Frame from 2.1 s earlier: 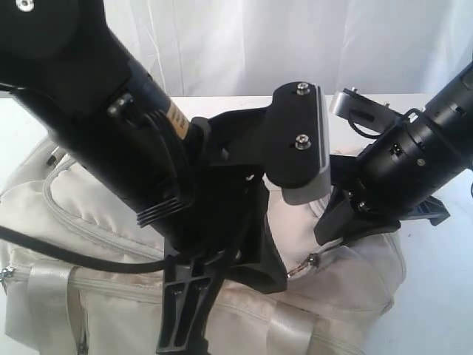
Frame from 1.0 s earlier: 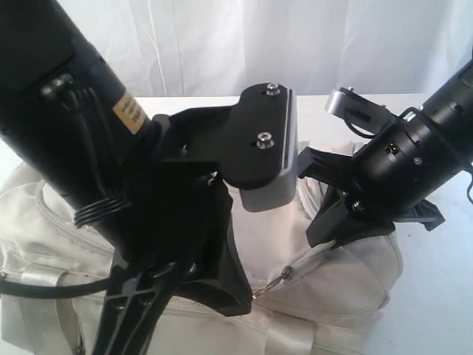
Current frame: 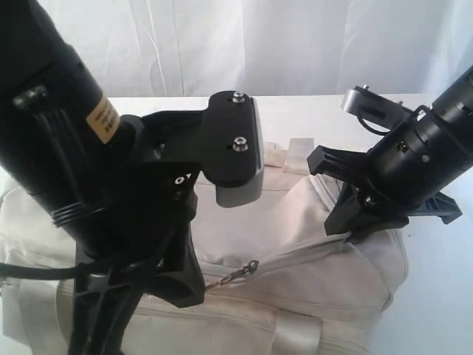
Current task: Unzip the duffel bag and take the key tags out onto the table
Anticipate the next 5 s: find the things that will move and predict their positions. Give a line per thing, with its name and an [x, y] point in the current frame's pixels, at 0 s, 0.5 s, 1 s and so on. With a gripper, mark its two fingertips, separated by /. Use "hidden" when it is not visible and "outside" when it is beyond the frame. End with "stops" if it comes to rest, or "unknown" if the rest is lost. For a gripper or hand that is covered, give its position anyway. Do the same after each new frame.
robot's left gripper: [190, 296]/[190, 302] [141, 255]/[141, 261] [49, 242]/[50, 248] outside outside outside outside outside outside outside [38, 267]/[51, 292]
robot's right gripper: [333, 233]/[337, 235] [342, 226]/[346, 227] [342, 223]/[347, 224] [332, 210]/[337, 211] [291, 141]/[324, 129] [130, 200]/[160, 145] [106, 248]/[129, 201] [111, 251]/[129, 219] [129, 258]/[131, 254] [147, 275]/[148, 271] [147, 275]/[149, 271]

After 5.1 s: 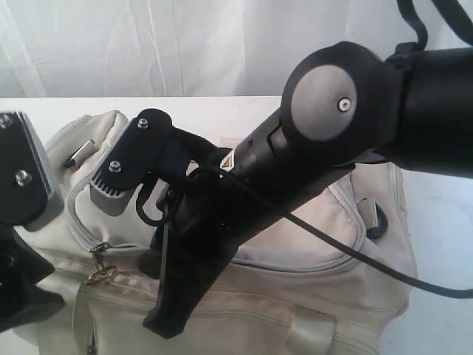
robot's left gripper: [38, 272]/[56, 311] [74, 255]/[104, 308] [77, 272]/[81, 277] outside outside [22, 139]/[27, 142] [58, 114]/[63, 118] [57, 117]/[62, 121] [65, 135]/[69, 139] [26, 120]/[29, 124] [20, 118]/[24, 121]
robot's right gripper: [147, 275]/[149, 271] [148, 279]/[150, 275] [149, 280]/[151, 276] [148, 279]/[150, 275] [144, 276]/[146, 272] [145, 275]/[147, 271] [147, 275]/[149, 271] [147, 275]/[149, 272] [150, 287]/[153, 281] [90, 230]/[131, 174] [13, 230]/[53, 186]

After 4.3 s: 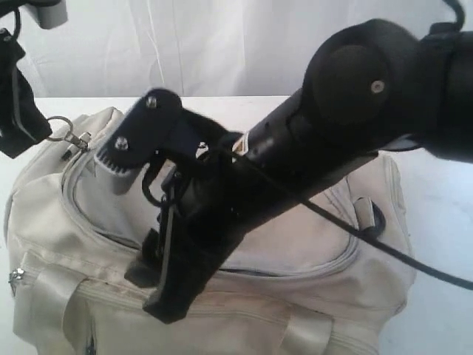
robot's left gripper: [35, 129]/[39, 133] [22, 117]/[26, 121] [20, 118]/[24, 121] [21, 118]/[24, 122] [54, 126]/[57, 129] [94, 119]/[98, 121] [92, 104]/[99, 109] [21, 63]/[57, 78] outside outside outside
robot's right gripper: [129, 281]/[161, 225] [7, 231]/[49, 180] [16, 230]/[59, 185] [57, 247]/[95, 204] [95, 248]/[99, 243] [82, 267]/[85, 262] [83, 269]/[89, 260] [78, 247]/[126, 179] [179, 236]/[204, 171] [136, 292]/[162, 221] [144, 234]/[172, 177]

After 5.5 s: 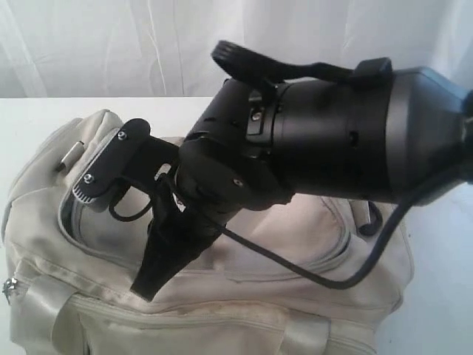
robot's right gripper: [170, 241]/[180, 226] [224, 92]/[225, 91] [239, 83]/[273, 61] outside [173, 174]/[173, 174] [267, 145]/[267, 144] [319, 90]/[319, 90] [279, 60]/[279, 60] [206, 173]/[206, 173] [289, 54]/[289, 54] [260, 33]/[260, 33]

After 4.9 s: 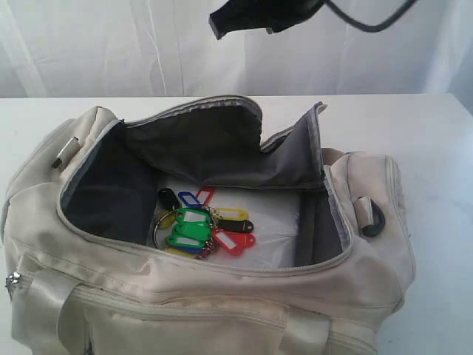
beige duffel bag: [208, 243] [208, 243] [208, 243] [208, 243] [207, 243] [207, 243] [208, 243] [208, 243] [208, 243] [204, 242] [195, 241]
ring of colourful key tags: [202, 226] [202, 226] [202, 226] [202, 226] [202, 226] [212, 222] [218, 199] [286, 196] [398, 214] [437, 246] [386, 258]
robot's right gripper: [267, 26]/[267, 26] [328, 86]/[328, 86] [404, 151]/[404, 151] [258, 152]/[258, 152] [172, 290]/[190, 238] [177, 263]/[190, 231] [195, 173]/[199, 166] [242, 82]/[247, 75] outside [392, 204]/[399, 199] [305, 212]/[310, 207]

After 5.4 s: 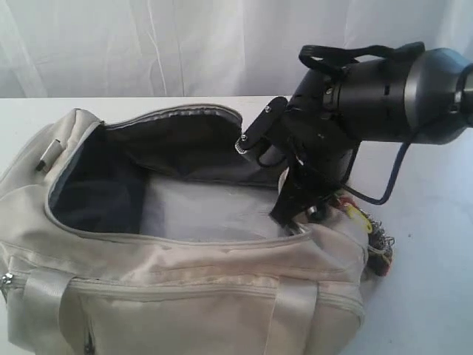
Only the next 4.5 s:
ring of colourful key tags: [362, 234] [377, 243] [392, 251] [406, 260] stops
robot's right gripper: [315, 194]/[319, 188] [360, 192]/[366, 187] [334, 203]/[356, 186] [392, 148]/[400, 145] [456, 186]/[456, 186] stops

